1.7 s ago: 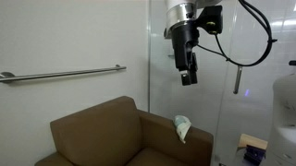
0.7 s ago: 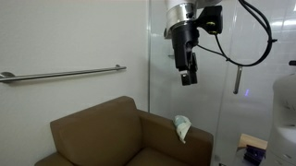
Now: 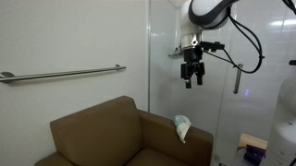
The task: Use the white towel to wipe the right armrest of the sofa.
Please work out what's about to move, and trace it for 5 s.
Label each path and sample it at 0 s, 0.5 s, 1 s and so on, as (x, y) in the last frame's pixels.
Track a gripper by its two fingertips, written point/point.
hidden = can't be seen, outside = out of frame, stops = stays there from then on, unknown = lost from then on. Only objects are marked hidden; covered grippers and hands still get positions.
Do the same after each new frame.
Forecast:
white towel: (182, 127) (182, 127) (182, 127) (182, 127) (182, 127) (182, 127) (182, 127) (182, 126) (179, 125) (172, 124) (166, 122)
gripper: (200, 85)/(189, 89) (202, 94)/(191, 98) (203, 96)/(191, 99) (200, 104)/(188, 106) (193, 115)/(181, 115) (192, 116)/(180, 115) (186, 119)/(174, 117) (184, 125)/(176, 124) (181, 125)/(176, 124) (172, 123)/(168, 122) (164, 120)/(161, 120)

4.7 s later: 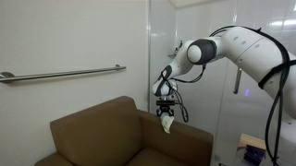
white towel: (166, 122) (166, 122) (165, 121) (171, 123) (181, 128) (191, 132) (186, 129) (169, 124) (159, 121) (161, 122) (171, 126)
gripper: (168, 121)/(164, 121) (162, 119)/(159, 119) (163, 120)/(160, 120) (171, 124)/(168, 124) (186, 129)/(182, 130) (195, 134)/(191, 134) (190, 132)/(187, 132) (170, 124)/(167, 124) (161, 120)/(159, 120) (163, 120)/(160, 120) (173, 123)/(171, 123)

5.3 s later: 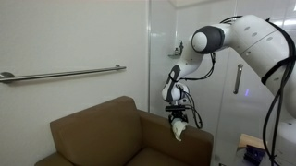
white towel: (179, 129) (177, 128) (175, 128) (173, 127) (164, 123) (162, 122) (168, 124) (175, 126) (184, 128) (192, 131) (179, 126)
gripper: (181, 127)/(178, 127) (199, 134)/(196, 134) (197, 133)/(194, 133) (176, 127)/(173, 127) (163, 122)/(161, 122) (161, 122)/(159, 122) (166, 123)/(163, 123) (178, 126)/(175, 126) (193, 134)/(190, 134) (195, 130)/(192, 130) (183, 126)/(181, 127)

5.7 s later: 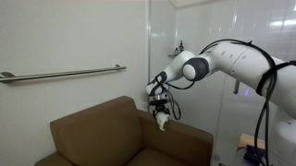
white towel: (162, 120) (158, 119) (163, 119) (169, 121) (179, 127) (189, 133) (196, 136) (184, 129) (169, 123) (161, 120) (166, 122)
gripper: (165, 120)/(163, 121) (161, 120)/(159, 120) (165, 120)/(163, 121) (171, 123)/(169, 123) (177, 127)/(175, 127) (188, 133)/(185, 133) (201, 138)/(198, 138) (187, 129)/(184, 129) (170, 122)/(168, 122) (162, 120)/(160, 121) (163, 120)/(160, 121)

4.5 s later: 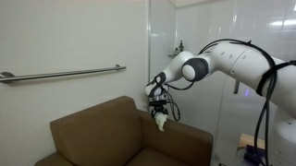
white towel: (160, 120) (166, 122) (171, 124) (176, 126) (191, 133) (192, 132) (178, 126) (170, 124) (163, 121) (164, 122) (171, 124)
gripper: (162, 120)/(160, 121) (163, 120)/(160, 121) (167, 122)/(165, 122) (178, 127)/(175, 127) (194, 133)/(191, 133) (193, 131)/(191, 131) (178, 126)/(176, 126) (169, 123)/(166, 123) (163, 122)/(160, 122) (164, 122)/(162, 122) (172, 123)/(170, 124)

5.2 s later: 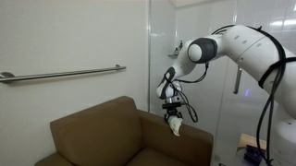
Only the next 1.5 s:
white towel: (175, 125) (185, 133) (186, 134) (187, 135)
gripper: (176, 125)/(174, 125) (187, 130)/(183, 130) (195, 126)/(185, 127) (196, 124)/(184, 126)

